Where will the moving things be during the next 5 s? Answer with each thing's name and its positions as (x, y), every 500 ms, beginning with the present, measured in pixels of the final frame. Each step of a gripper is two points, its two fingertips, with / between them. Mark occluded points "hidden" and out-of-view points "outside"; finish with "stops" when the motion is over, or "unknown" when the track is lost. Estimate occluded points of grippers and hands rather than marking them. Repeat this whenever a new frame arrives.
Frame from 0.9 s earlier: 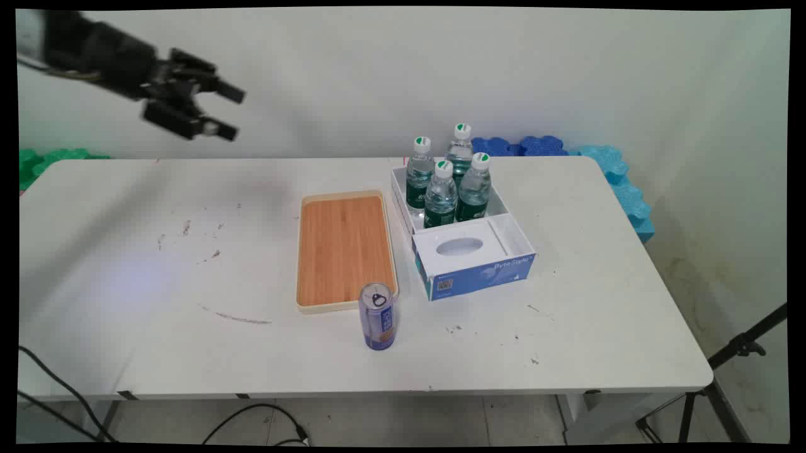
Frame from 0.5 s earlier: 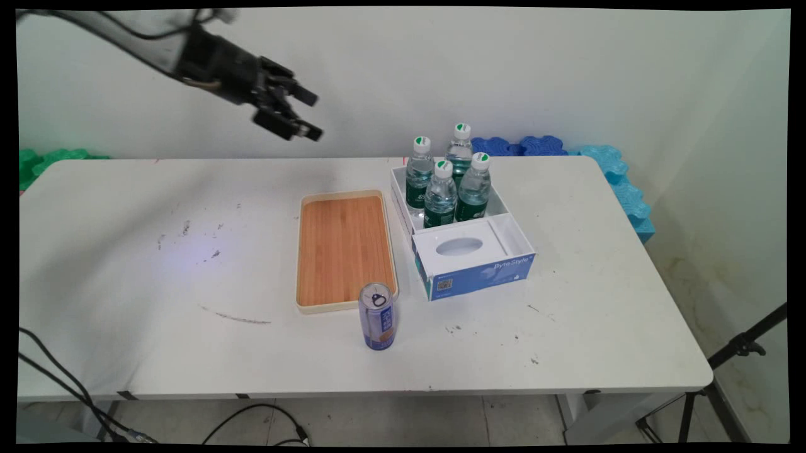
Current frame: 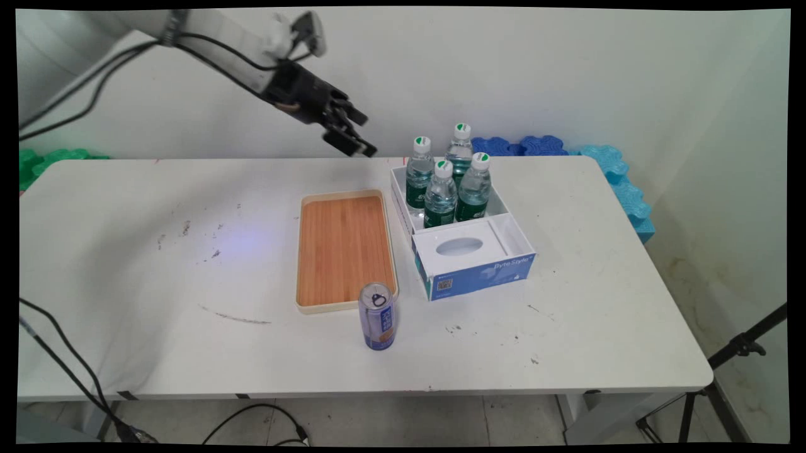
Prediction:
water bottle with green label: (419, 179) (419, 179) (419, 179) (418, 176) (417, 173) (386, 150) (351, 123) (348, 160) (345, 196) (353, 220) (358, 234)
robot gripper: (374, 152)/(366, 121) (406, 169)/(397, 140) (420, 179)/(412, 152) (424, 178)/(416, 154) (424, 174)/(417, 152) (391, 151)/(384, 127) (353, 125)/(345, 98) (348, 162)/(343, 135) (343, 199)/(340, 172) (352, 224)/(348, 196) (358, 238)/(353, 209)

